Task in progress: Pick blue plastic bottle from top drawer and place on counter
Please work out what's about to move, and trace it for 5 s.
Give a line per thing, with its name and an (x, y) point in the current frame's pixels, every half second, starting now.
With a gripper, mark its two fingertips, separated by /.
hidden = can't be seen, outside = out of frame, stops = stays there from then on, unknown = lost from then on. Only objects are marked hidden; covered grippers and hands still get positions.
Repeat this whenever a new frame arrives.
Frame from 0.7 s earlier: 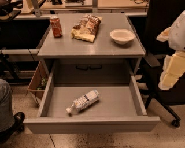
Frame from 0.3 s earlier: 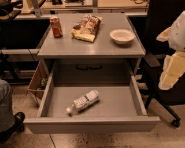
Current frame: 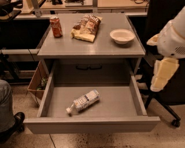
clear plastic bottle with blue-white label: (84, 102) (84, 102) (84, 102) (84, 102) (84, 102) (84, 102) (84, 102) (84, 100) (86, 93) (88, 86) (91, 75)
robot gripper with yellow fingers: (147, 43)/(155, 90) (129, 57)/(139, 97) (118, 66)/(130, 102) (109, 71)/(122, 105) (97, 74)/(109, 106) (87, 79)/(99, 109) (85, 87)/(94, 109) (86, 91)/(91, 106) (88, 85)/(93, 98) (91, 78)/(96, 91) (94, 68)/(99, 81)

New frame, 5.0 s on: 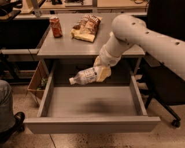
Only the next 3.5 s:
clear plastic bottle with blue-white label: (91, 75) (88, 60) (87, 49) (85, 44) (83, 43) (81, 43) stops
robot gripper with yellow fingers: (94, 68)/(99, 81) (93, 52)/(96, 66) (91, 42)/(94, 55) (90, 37)/(92, 50) (88, 37)/(90, 49) (84, 34)/(88, 51) (81, 31)/(86, 53) (86, 28)/(94, 57)

